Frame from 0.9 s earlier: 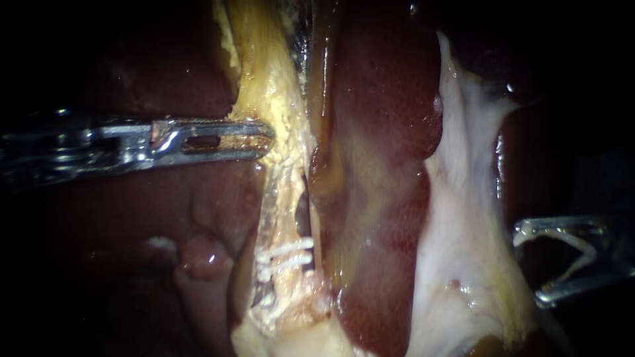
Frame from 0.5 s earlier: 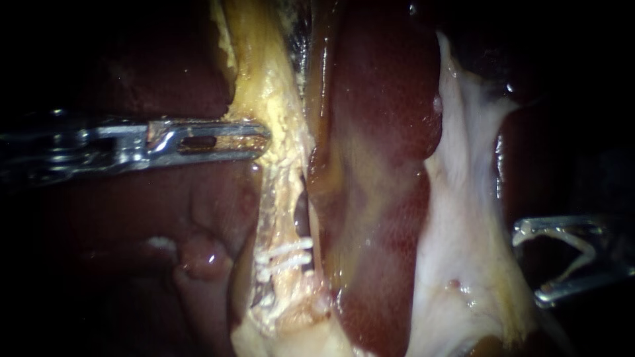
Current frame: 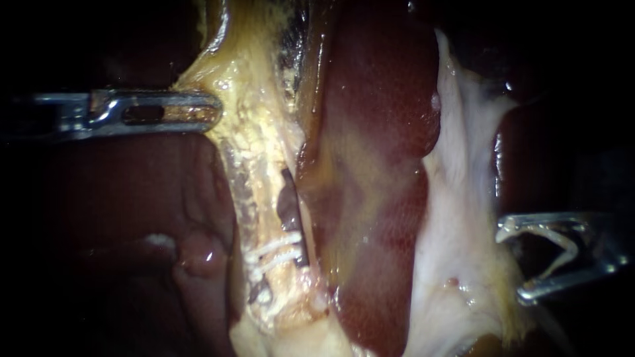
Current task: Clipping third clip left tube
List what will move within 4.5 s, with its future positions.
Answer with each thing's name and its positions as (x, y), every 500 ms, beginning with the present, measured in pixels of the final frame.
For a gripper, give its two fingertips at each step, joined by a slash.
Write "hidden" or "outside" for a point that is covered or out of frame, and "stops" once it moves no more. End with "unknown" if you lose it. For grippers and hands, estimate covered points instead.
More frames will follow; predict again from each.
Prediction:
white surgical clip: (541, 252) (415, 236) (330, 222) (307, 218) (298, 221) (290, 227) (271, 234) (239, 243) (236, 252) (229, 220)
yellowish gallbladder with tubes: (262, 129) (254, 129) (252, 129) stops
left gripper: (221, 114)/(219, 106) (209, 121)/(207, 113) (203, 124)/(201, 116) (200, 127)/(198, 119) (200, 128)/(198, 120) (201, 127)/(199, 119) (201, 125)/(199, 117) (199, 123)/(197, 115) stops
right gripper: (500, 223)/(520, 296) (367, 214)/(388, 272) (295, 206)/(298, 249) (272, 206)/(277, 243) (268, 211)/(270, 244) (264, 216)/(262, 251) (243, 222)/(243, 258) (207, 236)/(216, 264) (205, 249)/(214, 272) (193, 218)/(200, 237)

